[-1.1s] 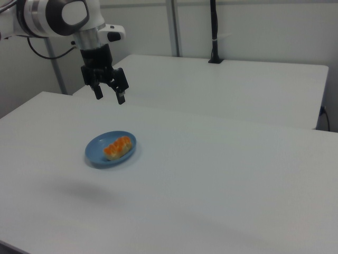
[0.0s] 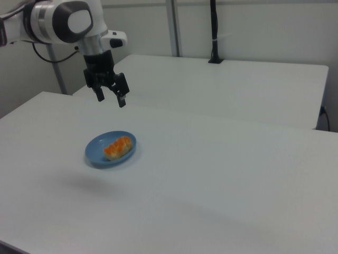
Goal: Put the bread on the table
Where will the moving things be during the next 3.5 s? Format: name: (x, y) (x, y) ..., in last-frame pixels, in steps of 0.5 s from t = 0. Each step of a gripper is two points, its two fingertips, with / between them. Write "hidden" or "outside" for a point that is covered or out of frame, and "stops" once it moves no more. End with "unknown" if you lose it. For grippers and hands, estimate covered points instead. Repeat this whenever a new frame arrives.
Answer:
orange-topped bread roll: (118, 148) (118, 148) (118, 147) (119, 141) (121, 136) (141, 149) (164, 165) (181, 177)
black robot gripper: (101, 100)/(123, 106) (104, 119)/(122, 125) (107, 135)/(122, 141) (111, 133)/(123, 138) (115, 132)/(123, 135) (133, 137)/(146, 140) (153, 144)/(173, 146) (167, 149)/(192, 150)

